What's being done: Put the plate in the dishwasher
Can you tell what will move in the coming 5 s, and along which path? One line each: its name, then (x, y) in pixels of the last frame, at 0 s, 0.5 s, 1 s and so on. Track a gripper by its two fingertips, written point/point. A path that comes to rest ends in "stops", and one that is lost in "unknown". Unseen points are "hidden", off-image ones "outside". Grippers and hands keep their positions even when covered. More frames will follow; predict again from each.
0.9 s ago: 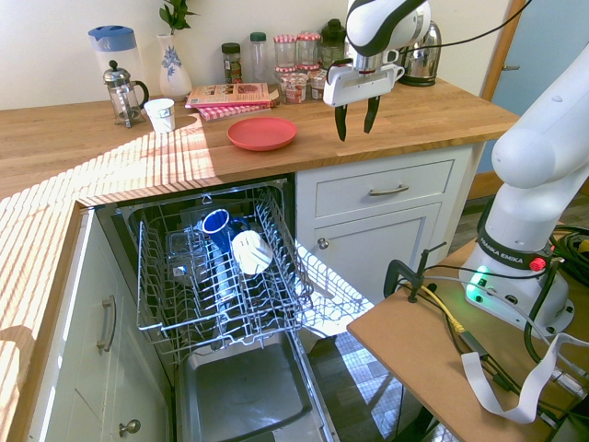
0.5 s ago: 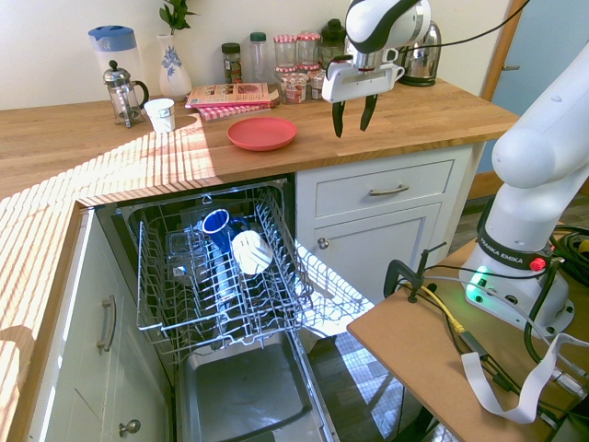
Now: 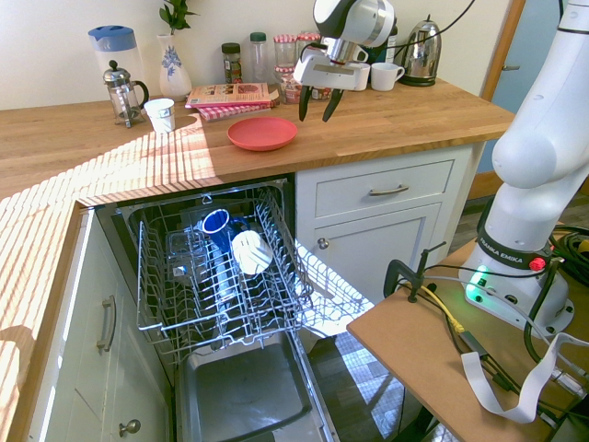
red plate: (262, 134) (262, 134) (262, 134) (259, 135) (255, 135) (225, 116) (163, 182) (199, 215) hidden hidden (219, 278)
robot gripper: (302, 121)/(325, 122) (277, 127)/(299, 129) (276, 129)/(294, 128) (278, 132)/(290, 129) (278, 131)/(284, 128) (247, 96)/(251, 93) (177, 144)/(180, 140) (195, 182)/(199, 178) (200, 234)/(204, 231) (197, 252)/(200, 249) (192, 265)/(196, 262)

